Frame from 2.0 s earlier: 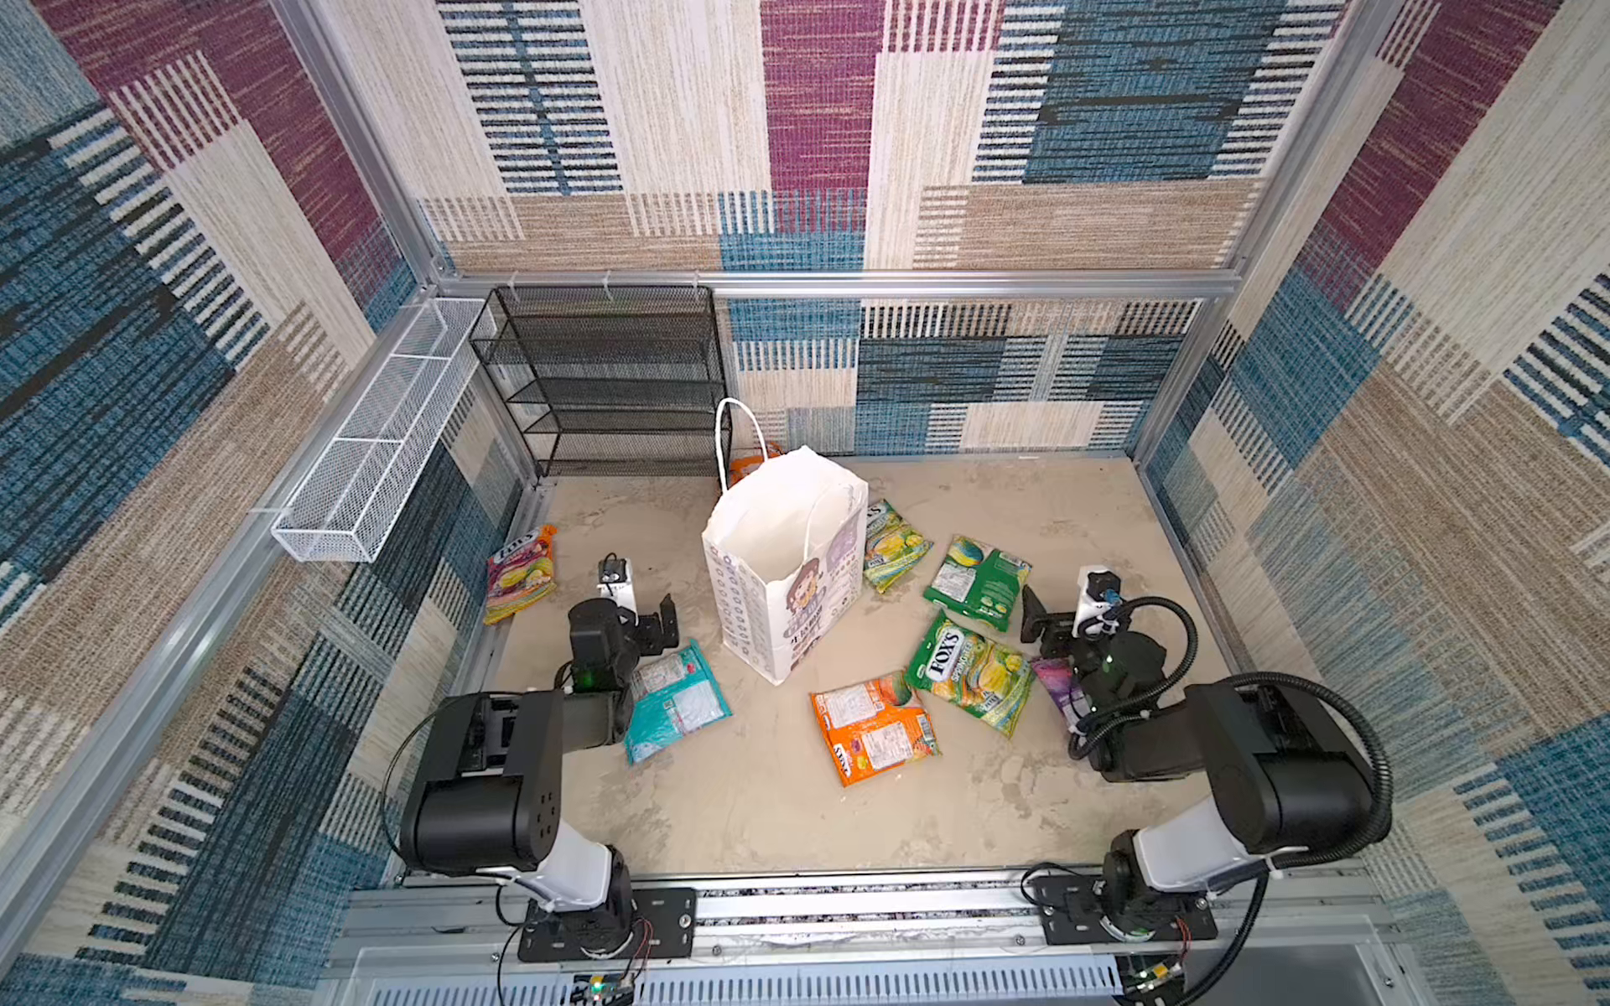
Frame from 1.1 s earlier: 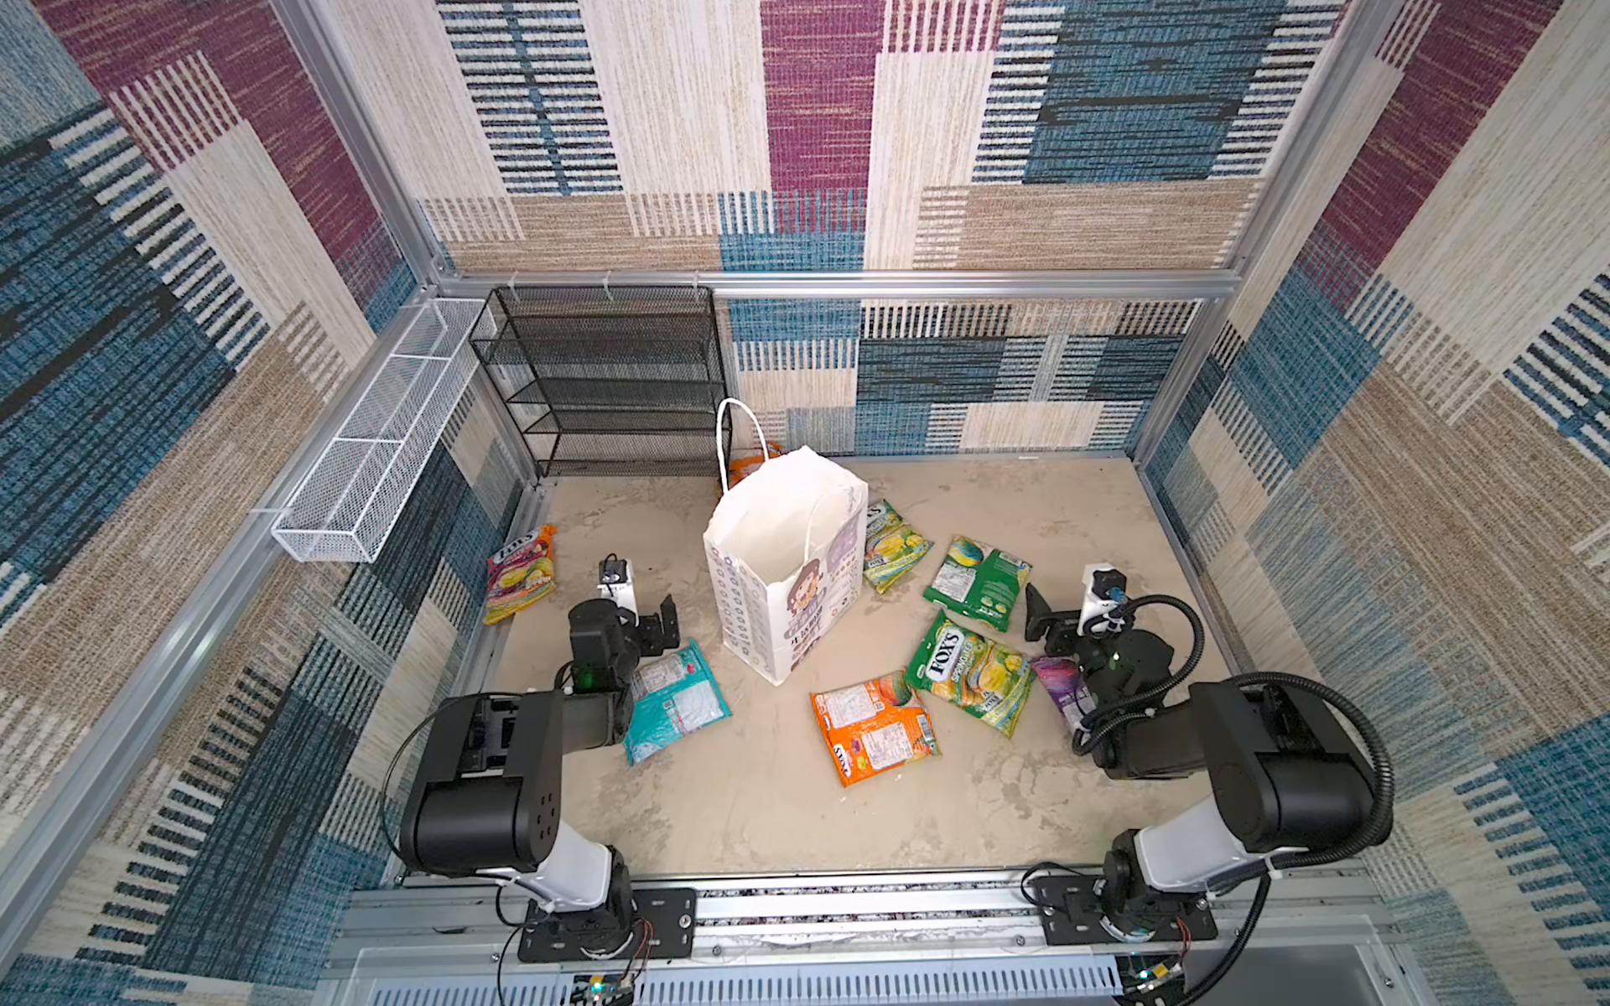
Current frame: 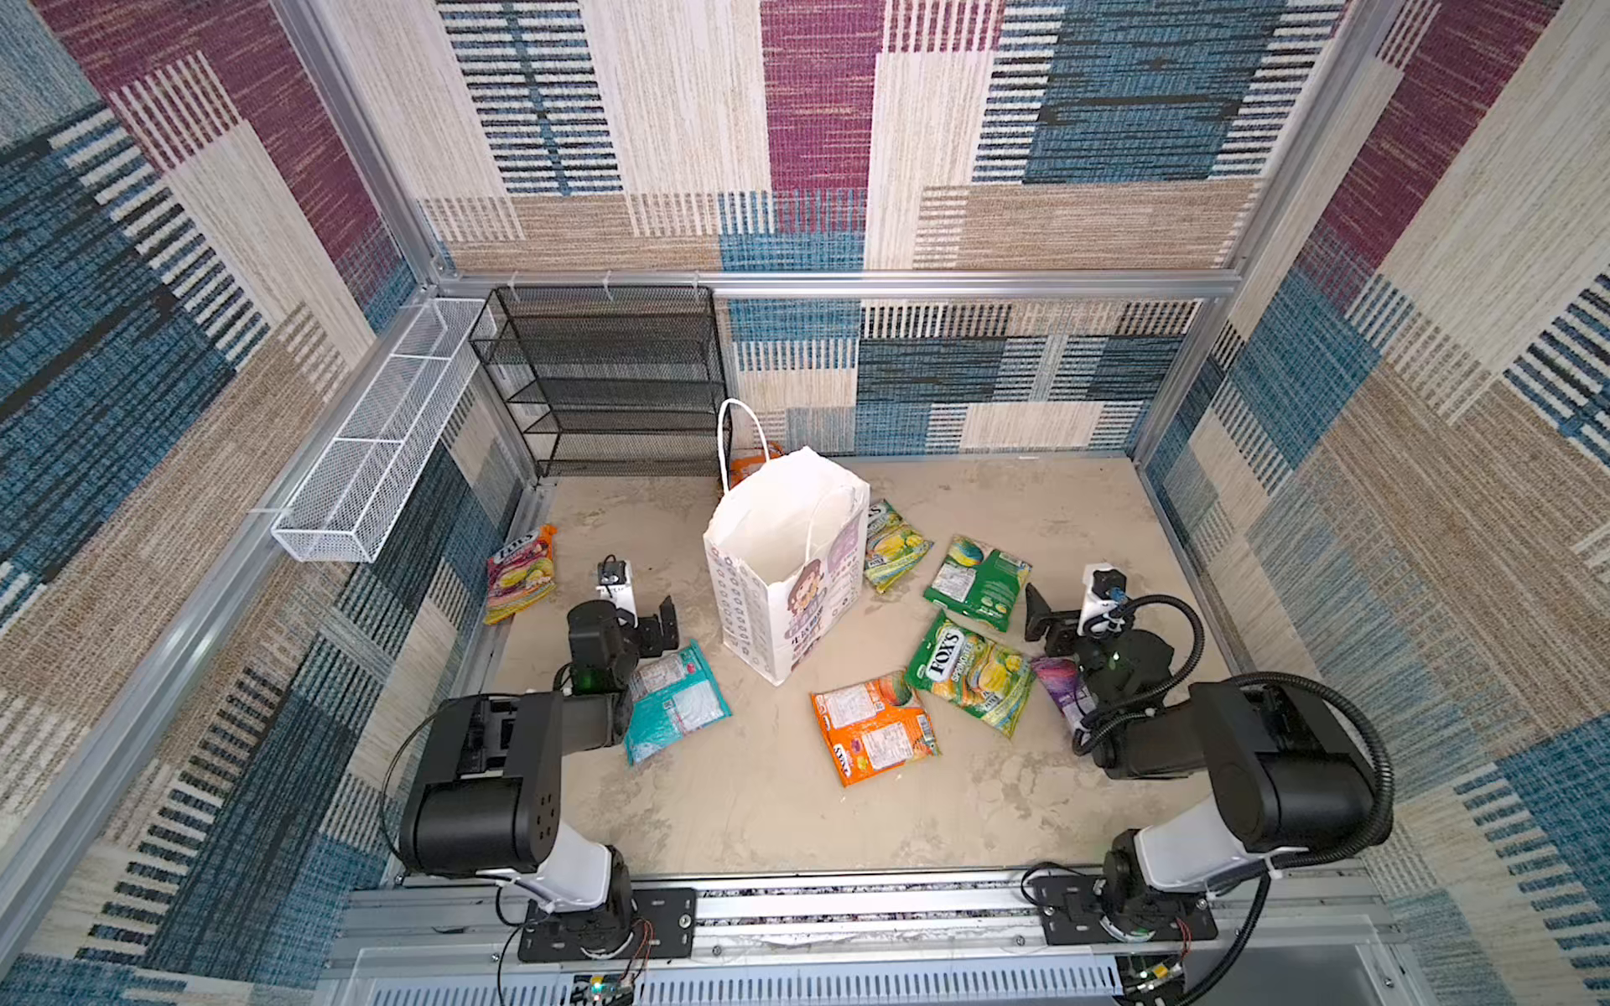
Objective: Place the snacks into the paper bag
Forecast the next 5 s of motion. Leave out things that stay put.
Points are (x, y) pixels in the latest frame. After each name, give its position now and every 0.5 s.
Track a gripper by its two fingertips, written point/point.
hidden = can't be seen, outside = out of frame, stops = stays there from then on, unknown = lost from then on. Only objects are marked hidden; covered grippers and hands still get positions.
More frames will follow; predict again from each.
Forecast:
purple snack packet: (1092, 697) (1092, 697) (1092, 697) (1092, 697) (1092, 697) (1092, 697) (1092, 697) (1089, 695) (1083, 689) (1070, 668) (1071, 664)
robot's left gripper: (607, 604)/(668, 601) (591, 618)/(655, 607) (535, 552)/(590, 511) (664, 508)/(725, 498) (697, 485)/(753, 493) (733, 501)/(742, 501) (720, 550)/(723, 549) stops
robot's right gripper: (1031, 586)/(1093, 582) (1079, 525)/(1146, 535) (1101, 510)/(1156, 540) (1072, 554)/(1123, 581) (1059, 581)/(1108, 604) (1052, 591)/(1099, 615) (1073, 636)/(1119, 684) (1097, 676)/(1144, 733) (1086, 683)/(1118, 723) (1085, 689)/(1092, 699) (1071, 638)/(1116, 687)

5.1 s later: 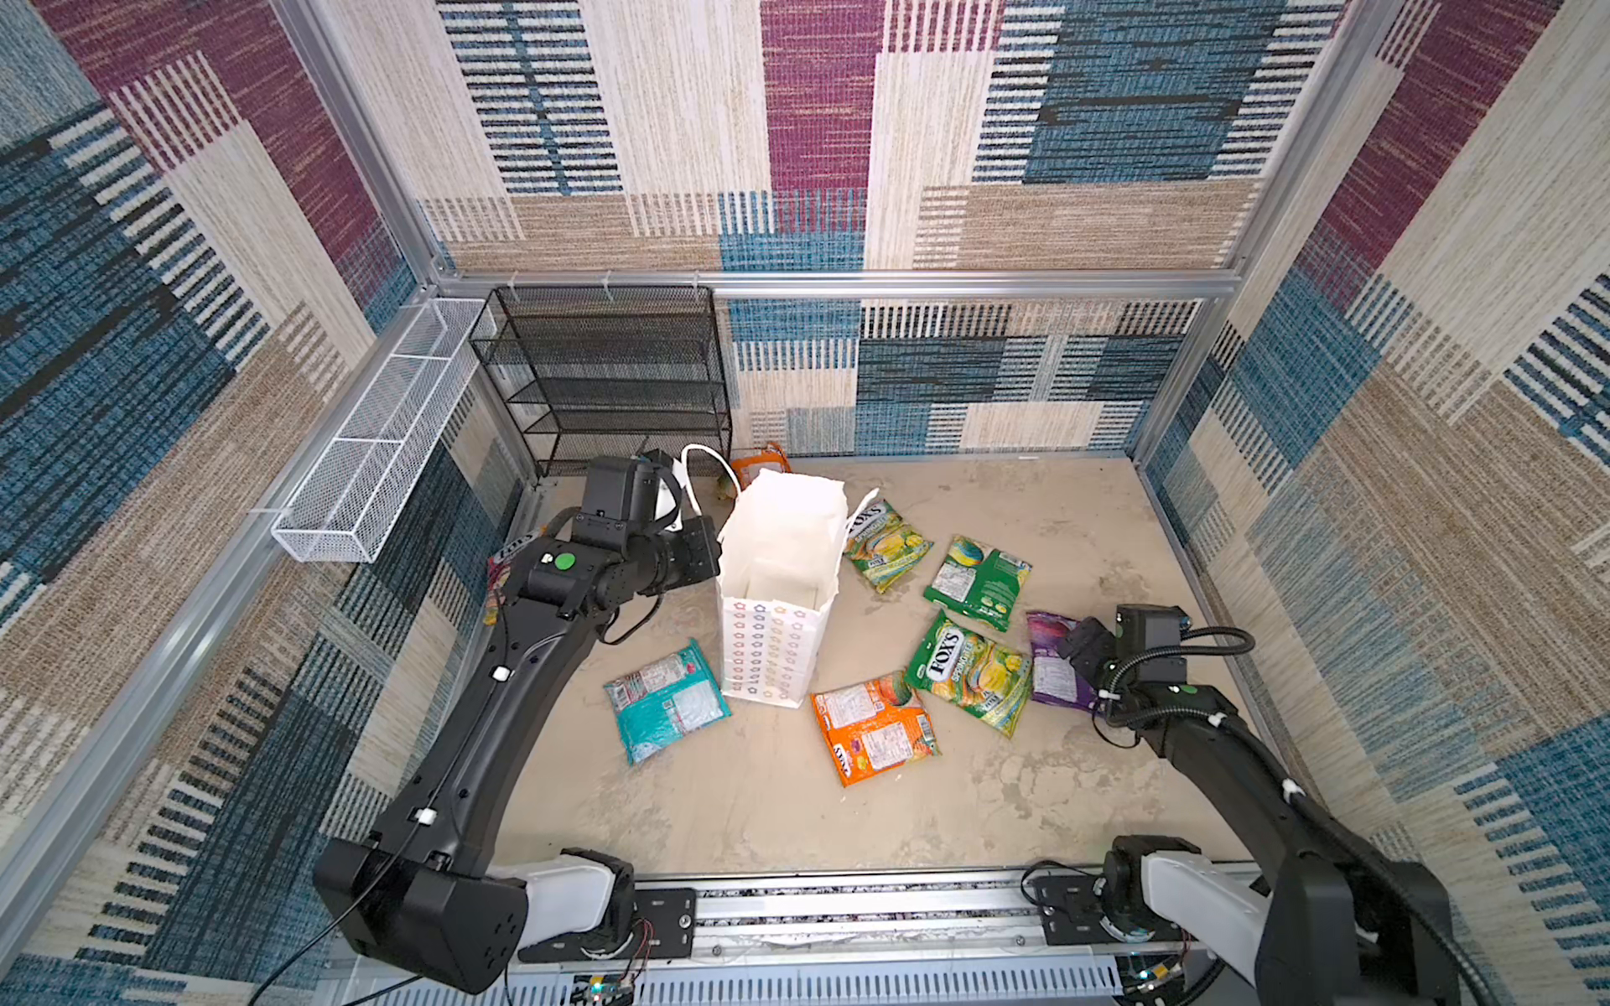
purple snack packet: (1072, 664) (1076, 662) (1075, 655) (1062, 610) (1020, 500) (888, 440) (814, 474) (804, 536) (787, 583) (782, 600) (782, 601)
robot's right gripper: (1070, 637)/(1117, 685) (1068, 641)/(1112, 677) (1081, 651)/(1091, 660) (1092, 606)/(1100, 613) (1056, 478)/(1063, 483) (868, 373)/(877, 377) (803, 460)/(813, 463) (817, 495)/(828, 499) (808, 485)/(837, 495) (837, 446)/(889, 460) (961, 526)/(1021, 548)

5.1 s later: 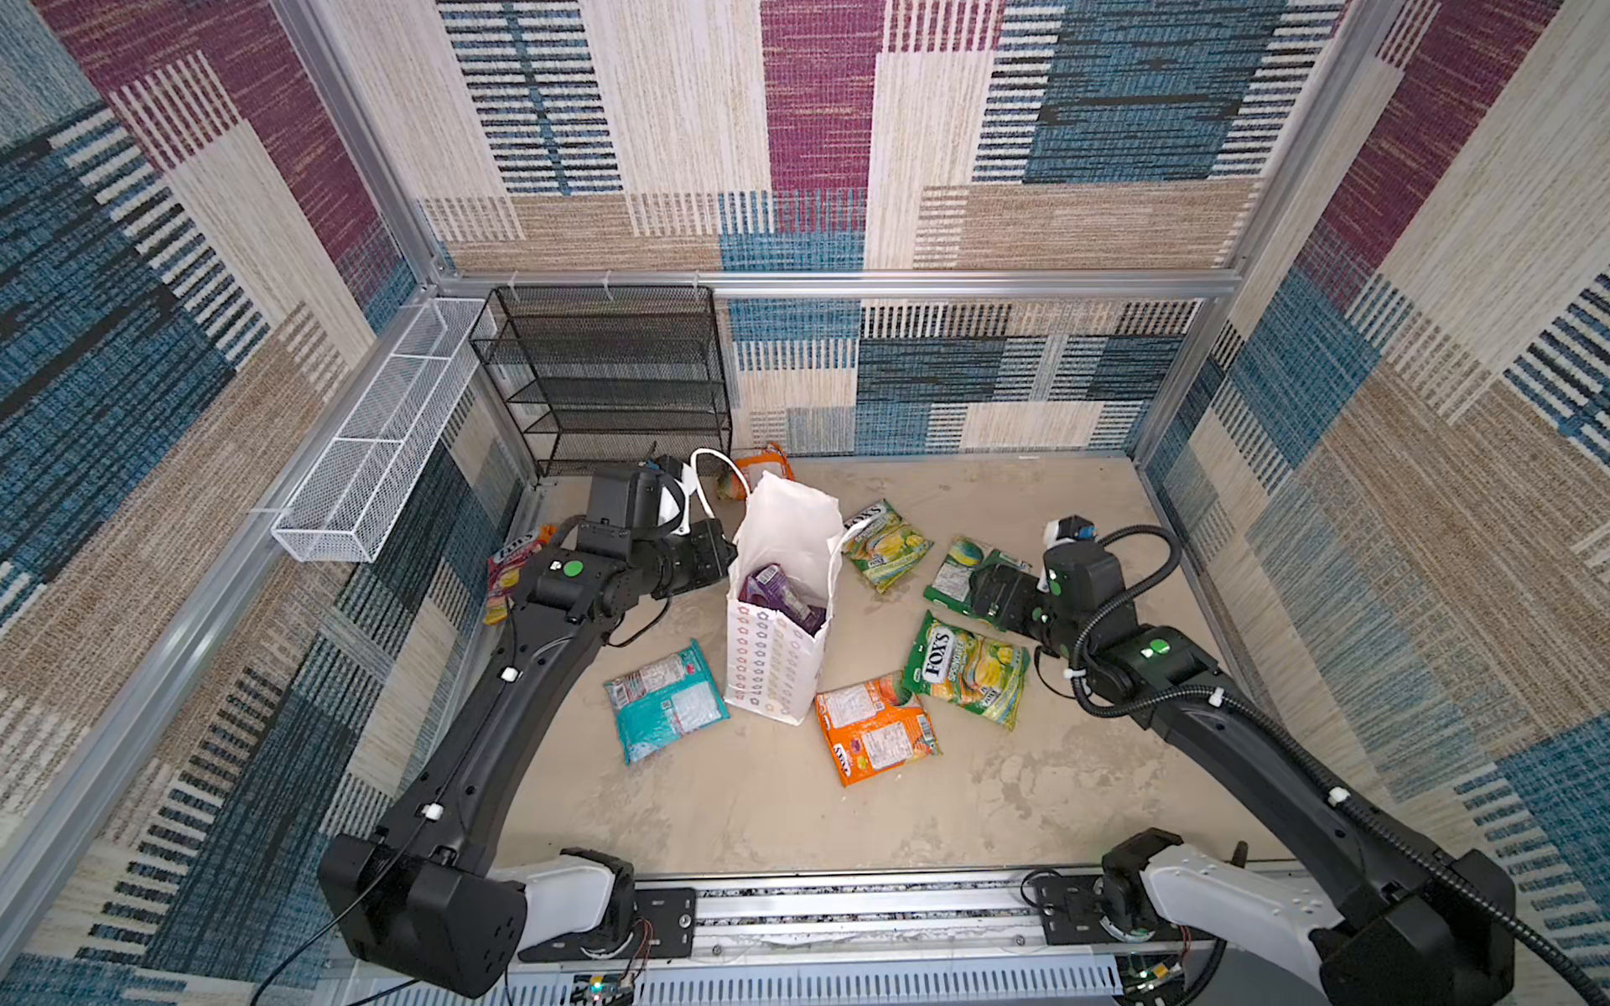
green and yellow Fox's packet: (963, 669) (962, 668) (961, 667) (955, 662) (961, 655) (972, 608) (984, 520) (908, 442) (864, 480) (837, 531) (815, 563)
robot's right gripper: (975, 575)/(1033, 598) (988, 665)/(1042, 696) (978, 667)/(1015, 688) (985, 675)/(997, 681) (991, 657)/(996, 659) (1000, 609)/(1004, 611) (1023, 522)/(1026, 524) (952, 424)/(956, 425) (874, 459)/(879, 459) (850, 506)/(855, 506) (827, 512)/(840, 511)

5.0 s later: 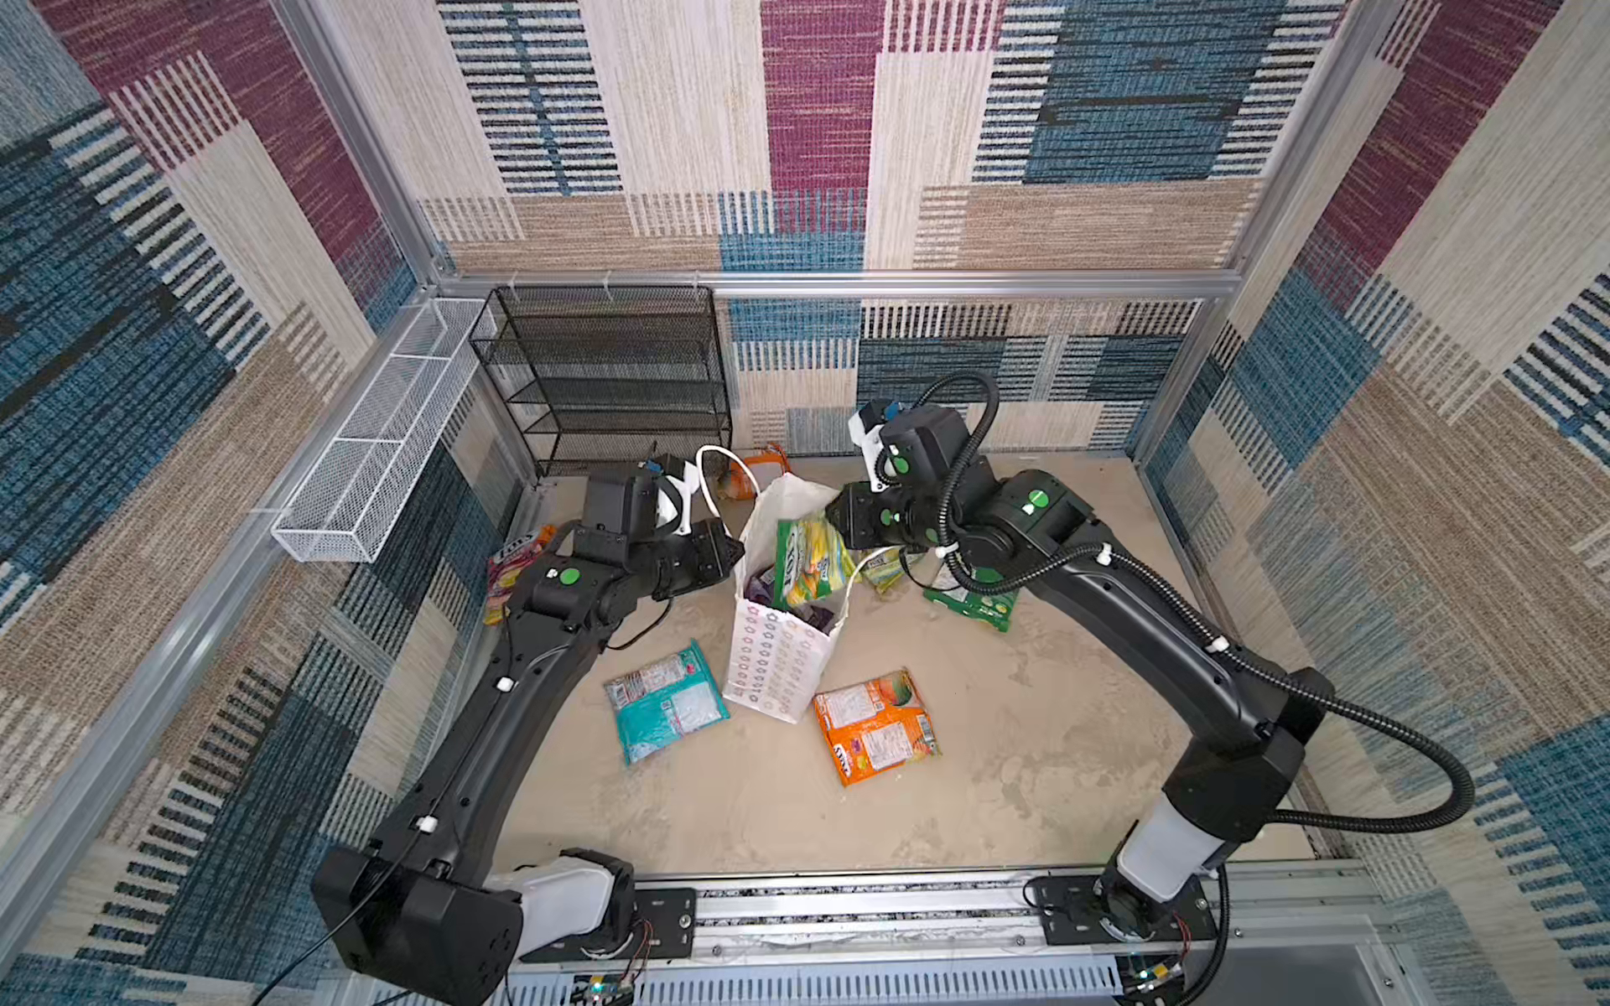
green and yellow Fox's packet: (815, 563) (831, 621) stops
robot's right gripper: (827, 512)/(840, 511) (832, 487)/(864, 484) (915, 481)/(990, 482) (1010, 550)/(1071, 573) (988, 601)/(1027, 619) (985, 606)/(1014, 620) (984, 607)/(999, 614) (988, 602)/(993, 604) (1008, 551)/(1009, 551) (974, 571)/(1024, 595) (966, 572)/(1008, 589)

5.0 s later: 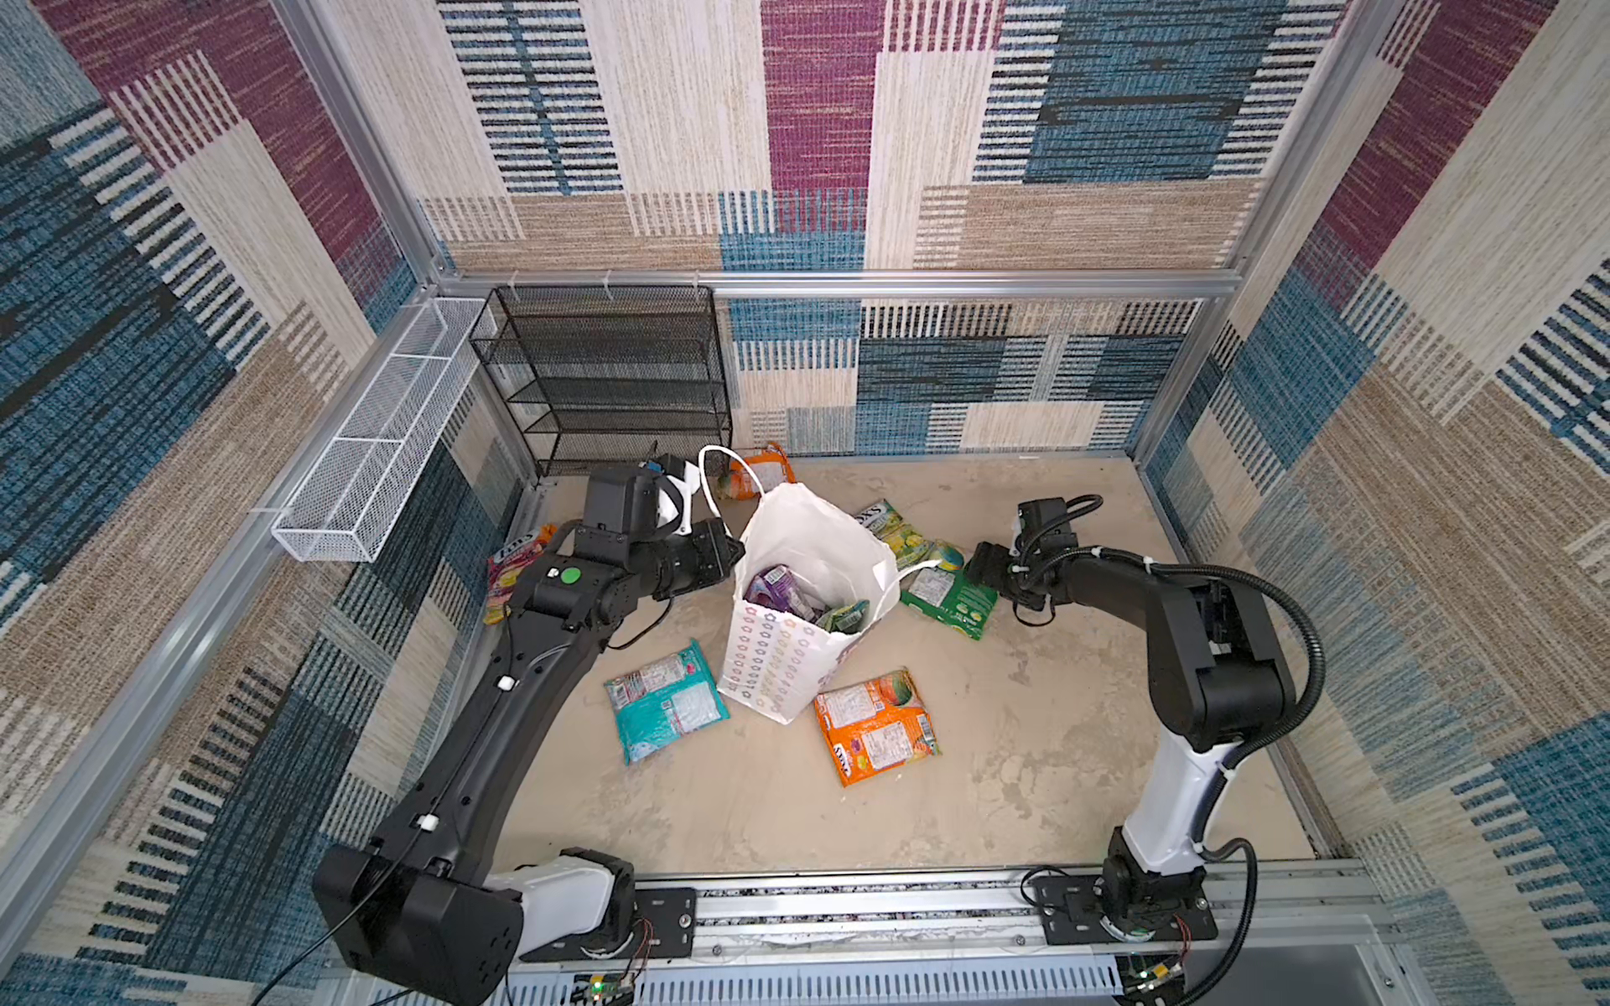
dark green snack packet: (951, 589) (943, 594) (935, 605) (962, 583) (982, 534) (951, 459) (871, 459) (833, 500) (812, 544) (807, 591) (815, 611)
robot's right gripper: (966, 572)/(1008, 589) (973, 570)/(999, 580) (973, 586)/(981, 590) (990, 554)/(996, 558) (1020, 513)/(1027, 517) (995, 414)/(1002, 418) (896, 398)/(904, 400) (841, 483)/(849, 483) (819, 538)/(828, 537) (808, 534)/(832, 532) (808, 500)/(853, 495)

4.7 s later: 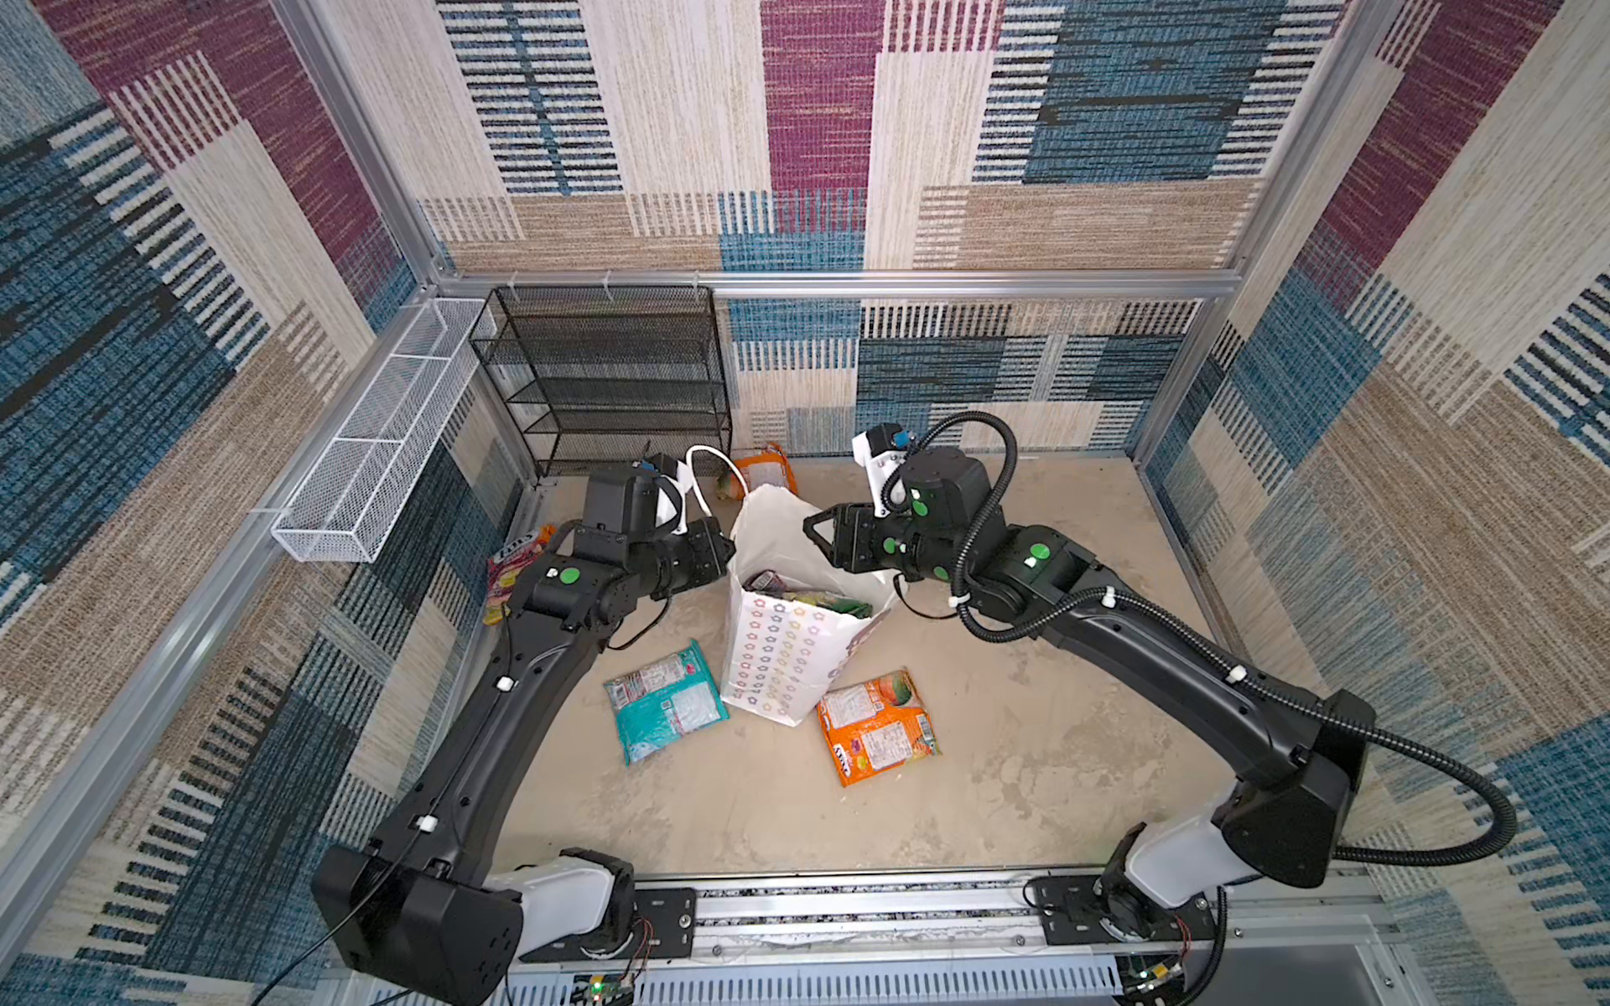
orange snack packet: (875, 729) (875, 729) (875, 729) (875, 729) (875, 729) (868, 729) (874, 732) (903, 667) (935, 593) (946, 530) (873, 514)
robot's right gripper: (805, 525)/(833, 523) (836, 505)/(896, 497) (940, 599)/(1001, 598) (916, 706)/(971, 707) (886, 722)/(938, 719) (875, 715)/(904, 711) (895, 715)/(902, 714) (911, 678)/(918, 678) (964, 615)/(972, 616) (975, 508)/(984, 509) (865, 443)/(874, 441)

